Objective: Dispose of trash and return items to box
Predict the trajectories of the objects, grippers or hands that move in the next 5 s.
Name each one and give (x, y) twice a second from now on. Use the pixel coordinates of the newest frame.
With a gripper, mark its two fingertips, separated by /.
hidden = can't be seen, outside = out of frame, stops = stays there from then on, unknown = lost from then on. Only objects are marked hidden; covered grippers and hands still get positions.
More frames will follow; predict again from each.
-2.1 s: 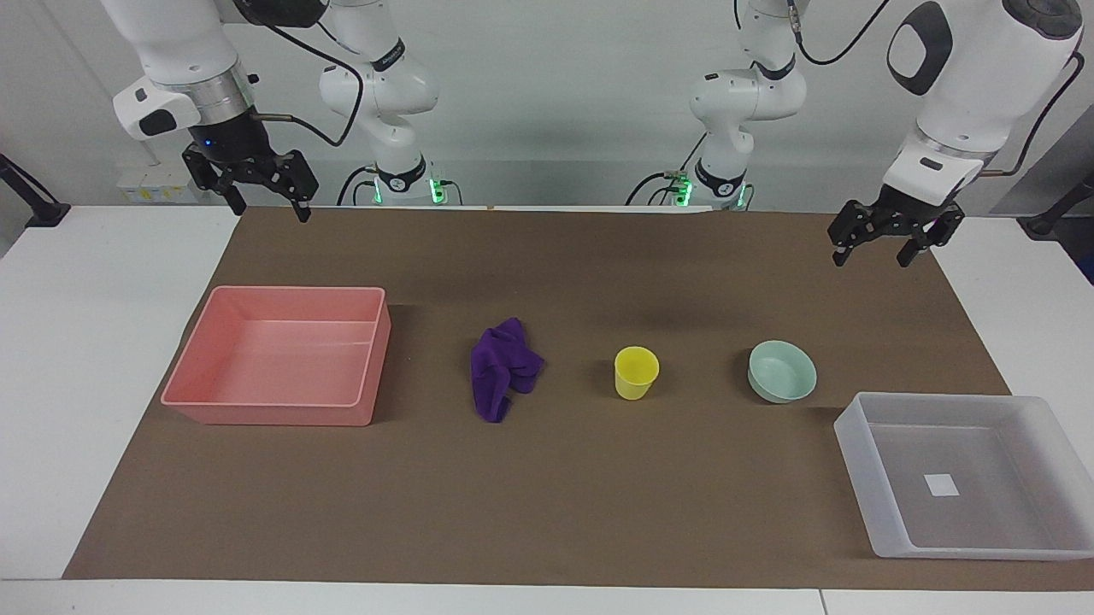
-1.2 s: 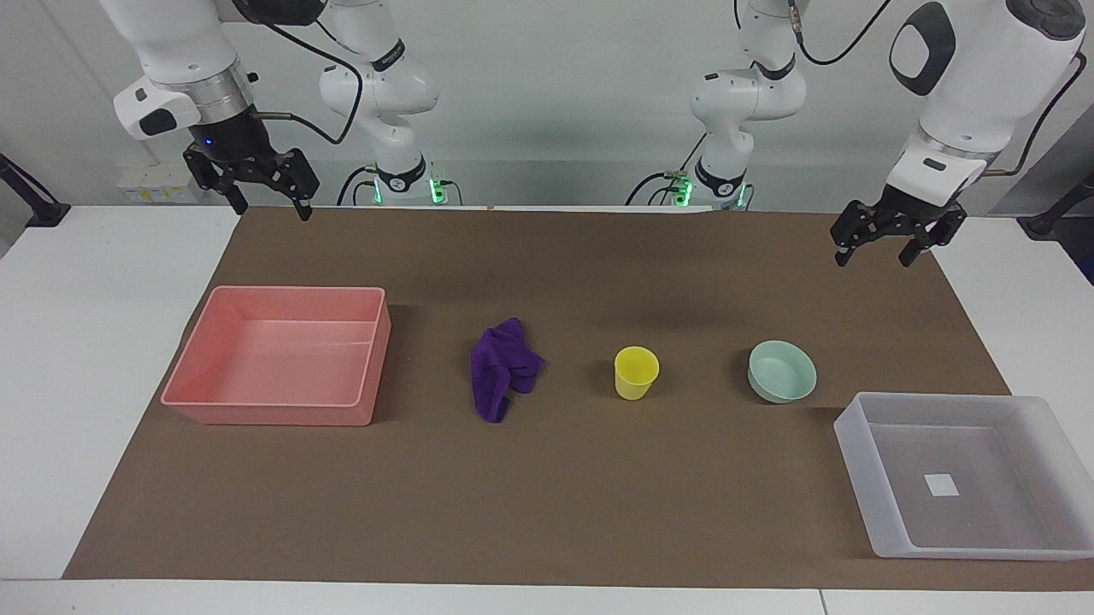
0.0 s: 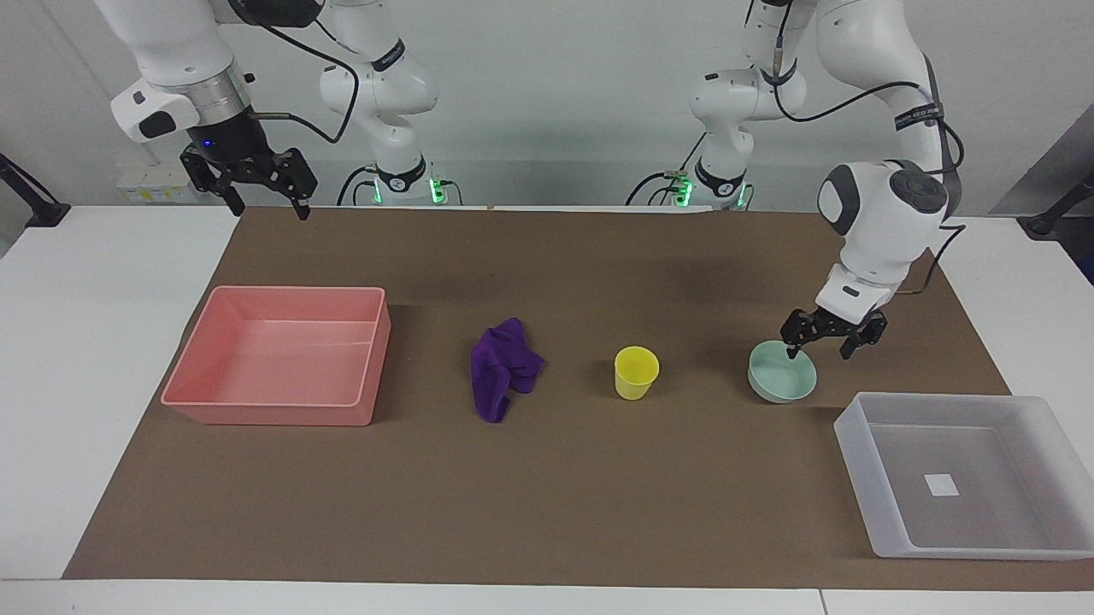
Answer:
pale green bowl: (781, 371) (781, 371) (788, 371) (829, 378) (892, 403) (931, 439) (961, 471) (949, 483) stops
robot's left gripper: (795, 358)/(844, 357) (792, 376)/(836, 375) (806, 382)/(811, 382) (857, 369)/(859, 369) (939, 405)/(940, 405) (1000, 458)/(1002, 457) (985, 470)/(986, 469) (976, 474)/(991, 469) (958, 448)/(1009, 437) (796, 386)/(854, 388) (675, 370)/(728, 376)
robot's right gripper: (242, 211)/(303, 215) (243, 211)/(303, 216) (244, 211)/(304, 216) (244, 211)/(305, 216) (247, 215)/(309, 219) (311, 267)/(371, 271) (398, 333)/(453, 335) (448, 357)/(498, 356) (461, 366)/(508, 363) (472, 365)/(511, 362) (497, 362)/(501, 362)

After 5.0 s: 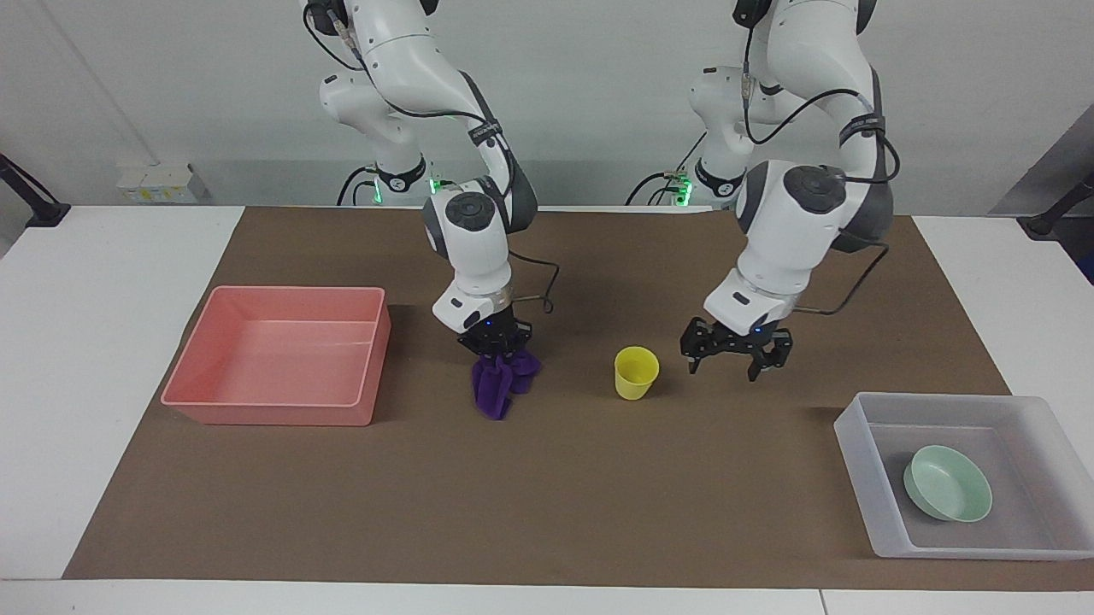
yellow cup: (636, 372) (636, 372) (643, 372) (720, 380) (893, 408) (942, 433) (947, 456) (943, 458) stops
purple cloth: (503, 374) (491, 356) (469, 332) (419, 323) (312, 317) (280, 323) (292, 343) (302, 355) stops
robot's left gripper: (682, 370)/(735, 377) (641, 378)/(671, 382) (661, 382)/(663, 382) (781, 389)/(783, 389) (929, 414)/(931, 413) (980, 447)/(981, 447) (963, 459)/(964, 458) (958, 461)/(970, 458) (951, 462)/(991, 454) (908, 406)/(968, 405) (834, 321)/(897, 327)
robot's right gripper: (496, 363)/(502, 362) (484, 337)/(489, 337) (452, 310)/(456, 311) (388, 297)/(393, 297) (281, 303)/(286, 304) (252, 318)/(257, 319) (282, 340)/(286, 340) (287, 351)/(298, 352) (260, 346)/(308, 349) (271, 312)/(322, 318) (270, 257)/(325, 264)

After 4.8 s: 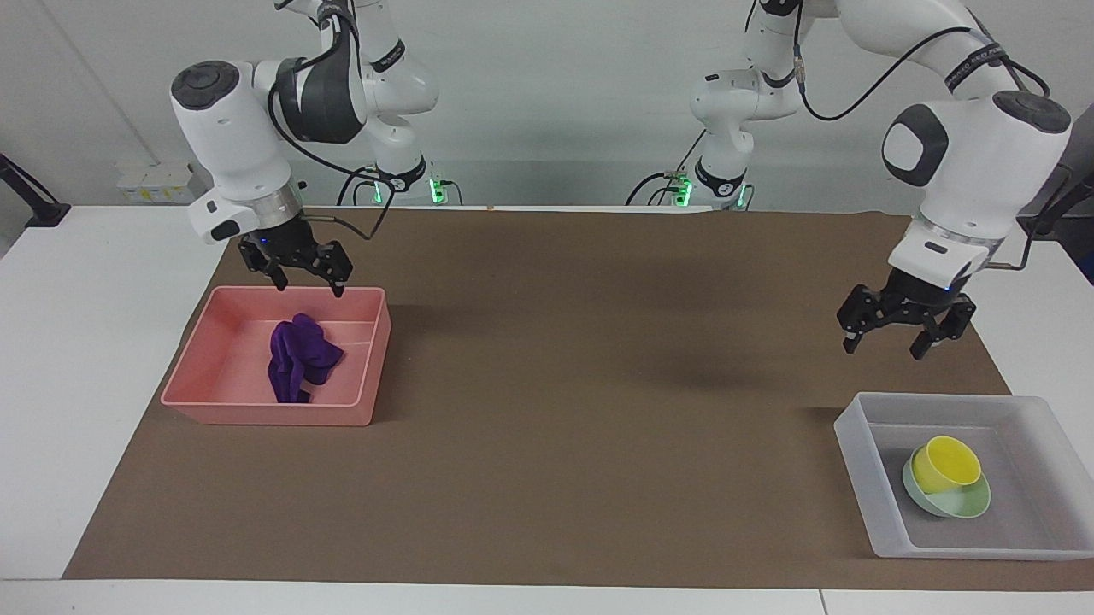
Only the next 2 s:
robot's left gripper: (853, 345)/(915, 350) (814, 279)/(875, 286) (828, 256)/(891, 262) stops
robot's right gripper: (283, 281)/(336, 288) (246, 216)/(306, 223) (235, 200)/(296, 206) stops

